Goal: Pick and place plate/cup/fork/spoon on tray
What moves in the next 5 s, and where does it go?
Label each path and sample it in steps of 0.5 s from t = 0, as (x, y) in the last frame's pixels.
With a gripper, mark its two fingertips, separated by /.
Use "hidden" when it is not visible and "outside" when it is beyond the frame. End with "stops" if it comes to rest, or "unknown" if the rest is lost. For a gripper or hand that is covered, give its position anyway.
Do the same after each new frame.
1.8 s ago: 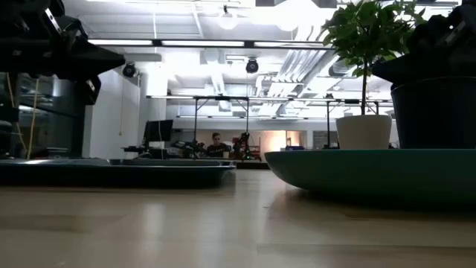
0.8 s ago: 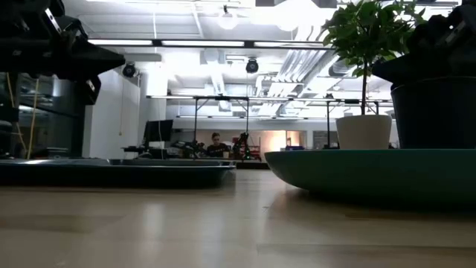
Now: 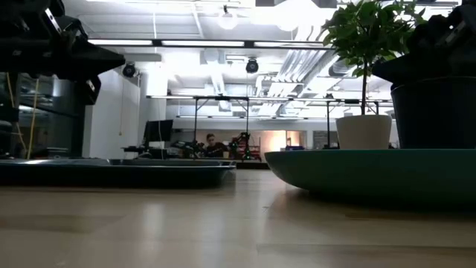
robot's right gripper: (372, 74)/(372, 74) (372, 74)/(372, 74) (372, 74)/(372, 74) (372, 74)/(372, 74) (372, 74)/(372, 74) (372, 74)/(372, 74) (371, 73)/(371, 73) outside (445, 16)/(446, 36) (431, 69)/(439, 82) (431, 109)/(438, 114)

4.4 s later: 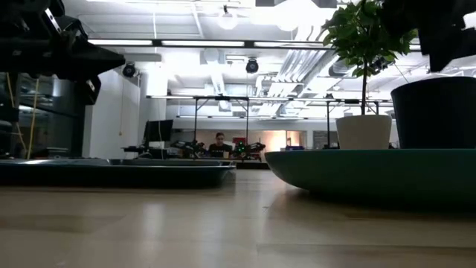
dark cup: (442, 131) (440, 131) (424, 131) (347, 131) (270, 130) (213, 132) (222, 139) (232, 142) (242, 135) (221, 120) (206, 116)
dark tray: (113, 173) (113, 173) (113, 173) (113, 173) (113, 173) (113, 173) (113, 173) (121, 173) (135, 174) (143, 174) (144, 174)
robot's right gripper: (427, 60)/(435, 74) (427, 103)/(435, 109) (439, 125)/(440, 126) (329, 23)/(329, 23) (233, 82)/(233, 82) (222, 124)/(222, 124) (238, 127)/(238, 127) (240, 138)/(240, 138) (273, 132)/(273, 132) (234, 114)/(234, 114) (224, 118)/(224, 118)

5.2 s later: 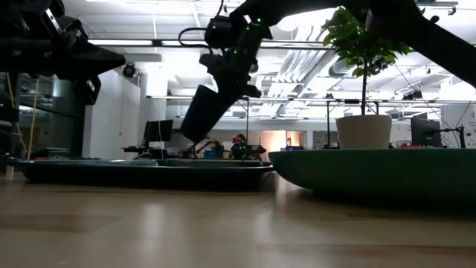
dark cup: (202, 115) (191, 109) (184, 109) (178, 103) (175, 101) (172, 98) (174, 95) (176, 96) (173, 109) (170, 124) (171, 134)
robot's left gripper: (123, 58)/(123, 57) (125, 36)/(125, 36) (148, 69)/(151, 54) (164, 88)/(175, 76) (158, 93)/(167, 87) (156, 91)/(162, 87) (156, 90)/(156, 90) (158, 94)/(158, 94) (150, 111)/(150, 111) (141, 119)/(141, 119) (147, 114)/(147, 114)
robot's right gripper: (222, 115)/(222, 115) (211, 110)/(211, 110) (201, 109)/(201, 109) (195, 105)/(195, 105) (191, 103)/(191, 103) (181, 96)/(181, 96) (181, 97)/(185, 99) (178, 96)/(193, 104) (179, 103)/(190, 111) (169, 83)/(178, 94) (179, 59)/(187, 71)

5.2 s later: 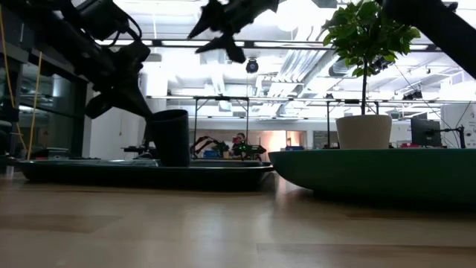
robot's left gripper: (150, 113)/(150, 113) (161, 103)/(161, 103) (180, 81)/(182, 78) (174, 125)/(182, 117) (164, 137)/(166, 136) (170, 123)/(170, 123) (163, 139)/(163, 139) (160, 139)/(164, 138) (169, 103)/(177, 100) (180, 28)/(183, 12) outside
robot's right gripper: (189, 40)/(195, 52) (208, 22)/(214, 32) (217, 8)/(223, 20) (232, 5)/(238, 15) (233, 7)/(240, 17) (234, 9)/(240, 19) (234, 11)/(241, 20) (234, 11)/(241, 20) (234, 10)/(241, 19) (279, 21)/(282, 32) (359, 84)/(362, 94)

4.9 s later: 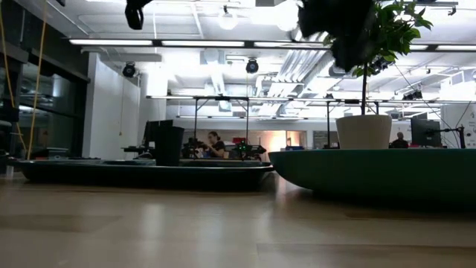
green plate: (405, 177) (405, 177) (405, 177) (378, 158) (263, 56) (197, 121) (182, 148) (172, 156) (164, 159) stops
robot's right gripper: (350, 63)/(351, 76) (399, 146)/(407, 152) (403, 165)/(412, 169) (409, 147)/(409, 148) (327, 74)/(327, 74) (254, 147)/(254, 147) (248, 162)/(248, 162) (239, 155)/(246, 161) (239, 126)/(251, 136) (297, 141)/(312, 145) (300, 166)/(314, 167)

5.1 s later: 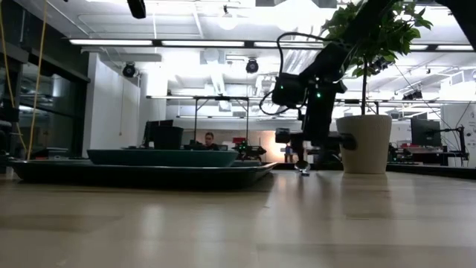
metal spoon: (303, 168) (310, 168) (306, 155) (275, 121) (239, 122) (239, 156) (234, 159) (232, 158) (236, 157) stops
robot's right gripper: (302, 167)/(316, 169) (310, 170)/(313, 170) (308, 164)/(308, 164) (273, 120)/(273, 120) (244, 126)/(244, 126) (236, 159)/(236, 159) (227, 161)/(227, 161) (225, 157)/(225, 157) (231, 156)/(231, 156) (231, 157)/(231, 157) (231, 160)/(231, 160)

